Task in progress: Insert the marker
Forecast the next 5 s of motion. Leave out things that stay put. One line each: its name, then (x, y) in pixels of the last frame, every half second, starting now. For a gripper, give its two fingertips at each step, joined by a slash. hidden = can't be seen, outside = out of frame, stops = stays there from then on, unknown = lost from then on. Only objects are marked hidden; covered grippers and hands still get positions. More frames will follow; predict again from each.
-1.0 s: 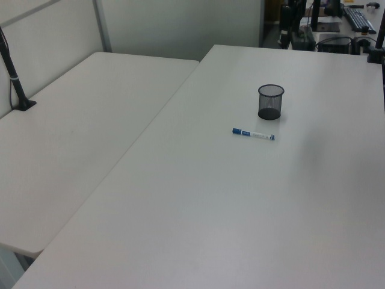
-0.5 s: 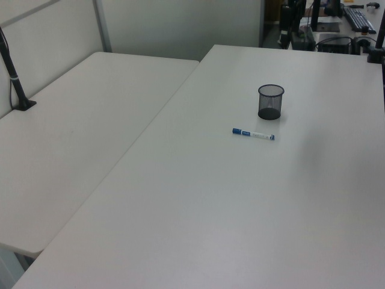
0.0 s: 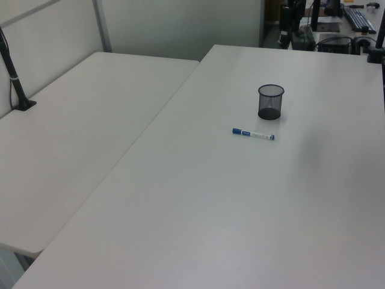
blue and white marker: (253, 134) (253, 134) (253, 134) (253, 134) (253, 134) (250, 127) (250, 95) (260, 69) (265, 69) (259, 78) (260, 86)
gripper: (294, 33)/(284, 42) (279, 60)/(273, 73) (255, 91)/(250, 106) (247, 110)/(240, 124) (245, 127)/(239, 136) (242, 131)/(241, 133) (236, 86)/(234, 88) (257, 58)/(255, 60) (256, 62)/(255, 64) (250, 71)/(248, 73) (250, 75)/(247, 78)

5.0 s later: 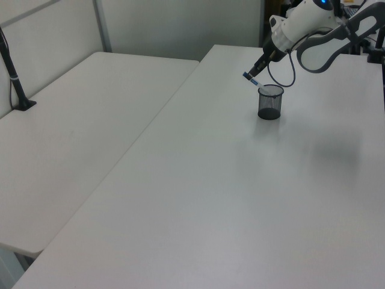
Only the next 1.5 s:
blue and white marker: (260, 87) (266, 98) stops
gripper: (250, 74)/(247, 78) (256, 63)/(248, 72) (291, 37)/(279, 48) (306, 24)/(296, 35)

